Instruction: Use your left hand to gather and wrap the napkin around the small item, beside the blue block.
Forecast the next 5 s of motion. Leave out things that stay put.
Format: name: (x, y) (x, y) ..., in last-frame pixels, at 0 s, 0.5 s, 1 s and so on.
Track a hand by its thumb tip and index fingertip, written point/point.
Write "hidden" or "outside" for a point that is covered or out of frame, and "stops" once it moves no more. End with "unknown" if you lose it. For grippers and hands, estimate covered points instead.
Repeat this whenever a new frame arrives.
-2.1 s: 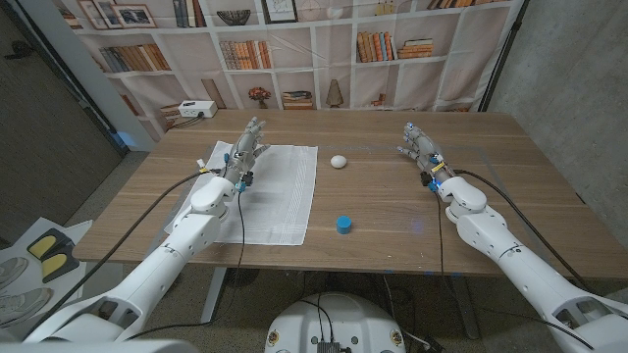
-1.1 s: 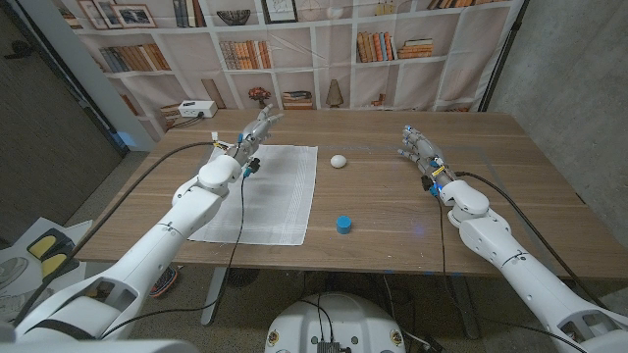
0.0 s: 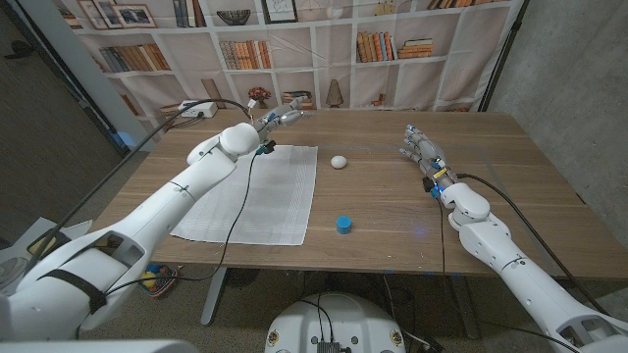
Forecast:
left robot hand: (311, 115)/(305, 98) (320, 120)/(317, 102) (327, 125)/(328, 108) (333, 136)/(334, 118) (335, 145)/(339, 127) (336, 154)/(341, 137) (338, 160)/(344, 143) (339, 163)/(348, 149) (339, 166)/(350, 153) (339, 169)/(346, 156) (335, 172)/(343, 158)
right robot hand: (399, 150)/(409, 126) (401, 151)/(410, 127) (402, 153)/(412, 128) (404, 155)/(414, 130) (406, 156)/(415, 132) (406, 158)/(415, 134) (407, 158)/(415, 135) stops

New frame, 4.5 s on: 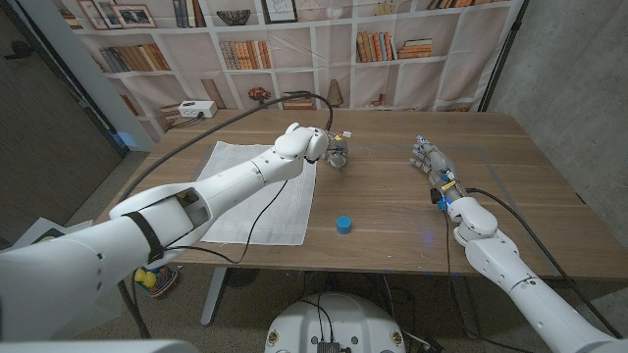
small white egg: (337, 161) (334, 161) (330, 150) (324, 142) hidden hidden hidden hidden hidden hidden hidden
left robot hand: (339, 169)/(346, 156) (335, 172)/(343, 158) (332, 160)/(341, 148) (326, 152)/(336, 144) (314, 156)/(323, 145) (300, 162)/(306, 149) (286, 168)/(288, 154) (276, 171)/(273, 158) (266, 173)/(259, 161) (261, 176)/(250, 166) (263, 181)/(251, 171)
right robot hand: (410, 160)/(419, 137) (411, 160)/(419, 136) (408, 158)/(416, 134) (404, 155)/(411, 132) (399, 152)/(405, 129) (392, 149)/(398, 126) (385, 146)/(391, 124) (383, 146)/(388, 124) stops

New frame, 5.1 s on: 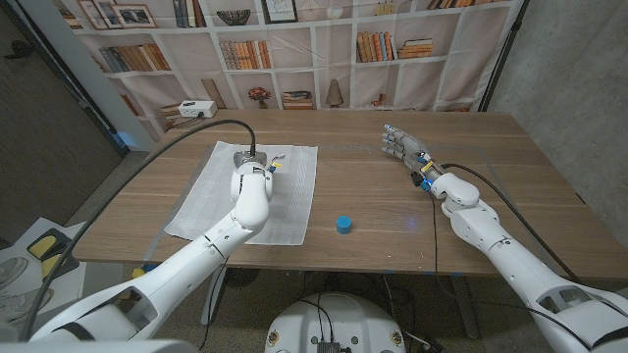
left robot hand: (263, 182)/(251, 173) (263, 182)/(249, 172) (263, 182)/(248, 171) (261, 176)/(239, 162) (247, 169)/(220, 153) (227, 163)/(202, 148) (222, 160)/(198, 148) (220, 160)/(198, 149) (222, 163)/(207, 156) (224, 164)/(216, 162) (227, 161)/(220, 159)
right robot hand: (382, 148)/(386, 126) (382, 148)/(387, 125) (383, 147)/(387, 125) (381, 147)/(386, 125) (373, 145)/(375, 122) (365, 143)/(365, 121) (359, 144)/(359, 122) (357, 145)/(356, 122) (356, 144)/(354, 121) stops

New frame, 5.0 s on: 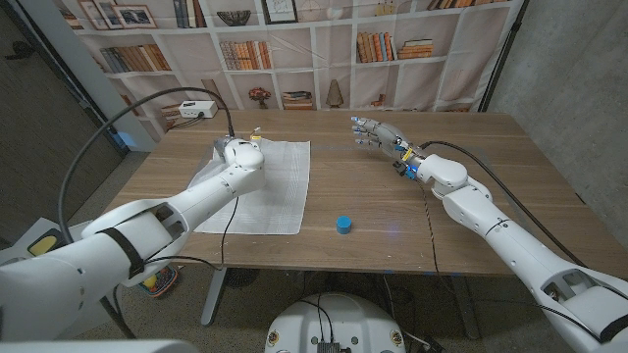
white cloth napkin: (249, 188) (258, 189) (267, 190) (276, 190) (283, 190) (286, 193) stops
left robot hand: (227, 161)/(220, 159) (244, 155)/(235, 148) (260, 150)/(251, 140) (274, 148)/(272, 138) (288, 150)/(291, 140) (295, 164)/(302, 155) (295, 169)/(298, 160) (297, 168)/(301, 157) (303, 164)/(306, 148) (306, 169)/(310, 152) (300, 179)/(297, 166)

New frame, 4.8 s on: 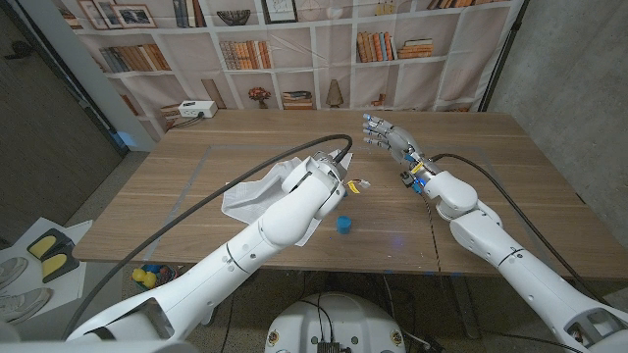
left robot hand: (303, 175)/(305, 159) (296, 186)/(285, 176) (294, 196)/(282, 184) (292, 204)/(280, 190) (292, 203)/(279, 188) (291, 205)/(281, 188) (288, 200)/(280, 182) (277, 187)/(267, 173) (277, 182)/(267, 170) (275, 187)/(265, 177) (272, 198)/(259, 187)

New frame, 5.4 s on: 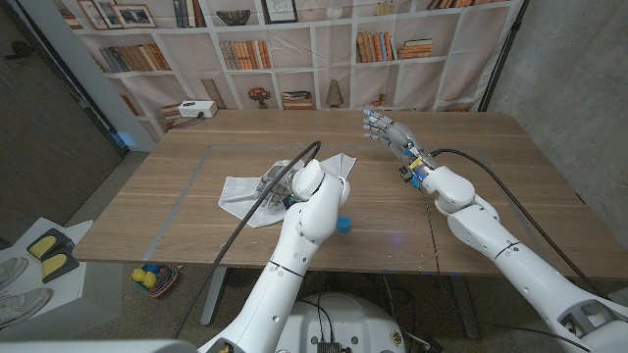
white cloth napkin: (285, 188) (284, 189) (285, 187) (287, 183) (288, 179) (288, 175) (284, 169) (281, 164) (287, 163) (298, 165) (306, 167)
left robot hand: (269, 205)/(255, 195) (267, 213)/(252, 200) (268, 210)/(258, 195) (269, 196)/(259, 180) (271, 178)/(258, 163) (262, 166)/(247, 153) (254, 159)/(238, 148) (250, 155)/(232, 147) (251, 154)/(229, 147) (255, 152)/(231, 144) (261, 150)/(238, 140)

